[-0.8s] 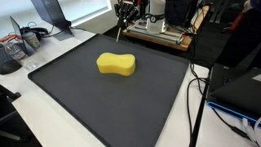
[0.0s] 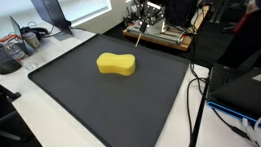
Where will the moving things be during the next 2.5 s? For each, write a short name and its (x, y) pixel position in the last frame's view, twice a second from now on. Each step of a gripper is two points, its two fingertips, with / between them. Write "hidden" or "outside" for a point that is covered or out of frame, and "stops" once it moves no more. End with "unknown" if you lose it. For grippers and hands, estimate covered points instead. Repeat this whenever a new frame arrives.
thin wooden stick: (139, 39) (137, 44) (131, 43) (122, 34) (120, 30) (118, 28)
gripper: (141, 31)/(143, 32) (141, 41)/(143, 42) (133, 35)/(136, 36) (115, 24)/(118, 25) (109, 24)/(111, 24) (117, 17)/(119, 17)

